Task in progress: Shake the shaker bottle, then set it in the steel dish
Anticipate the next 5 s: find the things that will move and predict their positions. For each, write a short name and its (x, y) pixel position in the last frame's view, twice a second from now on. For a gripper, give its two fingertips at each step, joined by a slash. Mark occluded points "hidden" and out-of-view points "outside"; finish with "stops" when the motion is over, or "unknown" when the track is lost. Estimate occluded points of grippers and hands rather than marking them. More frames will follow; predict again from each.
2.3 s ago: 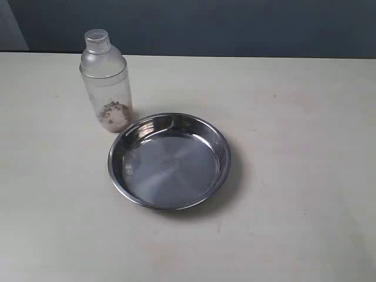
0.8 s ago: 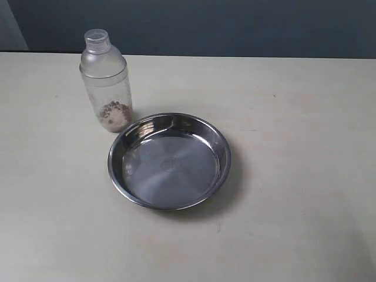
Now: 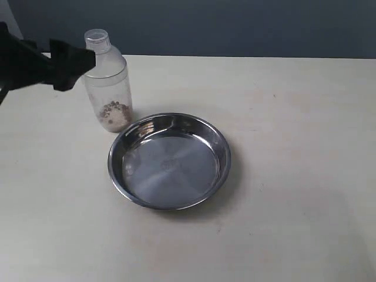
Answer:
clear plastic shaker bottle: (106, 82) (106, 82) (106, 82) (106, 82) (106, 82) (106, 82) (105, 80) (108, 80) (122, 76) (145, 86) (149, 71)
robot's left gripper: (43, 51)/(97, 61) (45, 42)/(99, 52) (59, 63)/(113, 86) (85, 106)/(129, 116) (81, 84)/(125, 93) (91, 87)/(132, 92) (98, 87)/(137, 92) (114, 90)/(144, 99) (104, 49)/(137, 59) (160, 42)/(191, 63) (166, 83)/(197, 100)

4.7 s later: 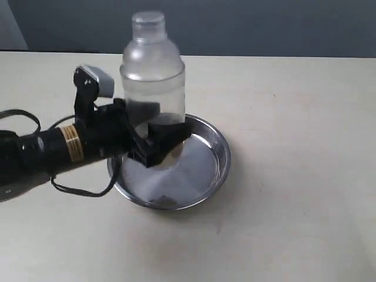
clear plastic shaker bottle: (154, 94) (146, 55) (147, 47) (150, 57) (153, 71) (156, 85) (165, 79) (171, 100) (163, 59) (139, 36) (146, 53)
robot's left gripper: (163, 105)/(191, 124) (157, 58)/(187, 74) (161, 79)/(189, 96) (164, 68)/(193, 91) (174, 77)/(205, 96) (161, 53)/(193, 71) (164, 110)/(193, 129) (173, 111)/(199, 132) (168, 45)/(200, 70) (154, 23)/(190, 46) (157, 63)/(191, 74)

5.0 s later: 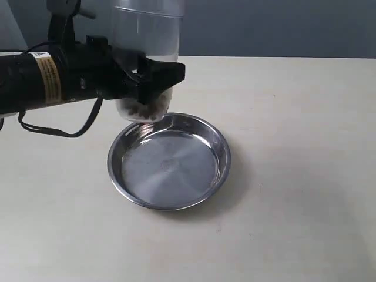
clear plastic shaker bottle: (146, 53) (148, 54) (151, 55) (157, 52) (141, 82) (146, 69) (158, 84) (157, 69) (153, 105) (173, 79) (167, 91)
robot's left gripper: (157, 63)/(191, 74) (168, 82)/(197, 91) (173, 86)/(200, 98) (158, 109)/(190, 132) (146, 82)/(176, 90) (165, 36)/(201, 59) (168, 77)/(202, 102) (171, 94)/(204, 119) (153, 117)/(186, 127) (157, 71)/(191, 86) (155, 56)/(184, 68)

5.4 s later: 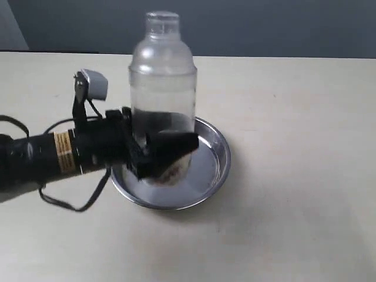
clear plastic shaker bottle: (163, 101) (160, 69) (166, 69) (169, 90) (169, 101) (170, 104) (171, 108) (169, 113) (164, 115) (167, 118) (168, 122)
robot's left gripper: (176, 117)/(199, 136) (169, 74)/(199, 96) (174, 101)/(201, 125) (173, 79)/(204, 102) (165, 110)/(194, 137) (167, 111)/(196, 125) (171, 114)/(200, 130) (173, 119)/(201, 135) (167, 124)/(196, 138) (168, 123)/(196, 141) (169, 129)/(202, 150)

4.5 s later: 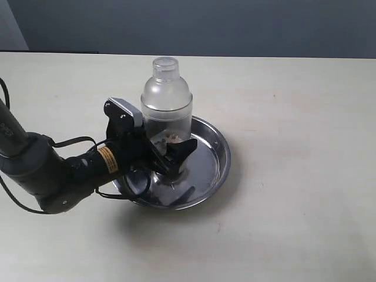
clear plastic shaker bottle: (167, 118) (168, 122) (169, 125) stops
robot's left gripper: (168, 123)/(196, 141) (169, 129)/(202, 150) (157, 120)/(189, 145) (63, 63)/(106, 85) outside outside outside outside outside stops

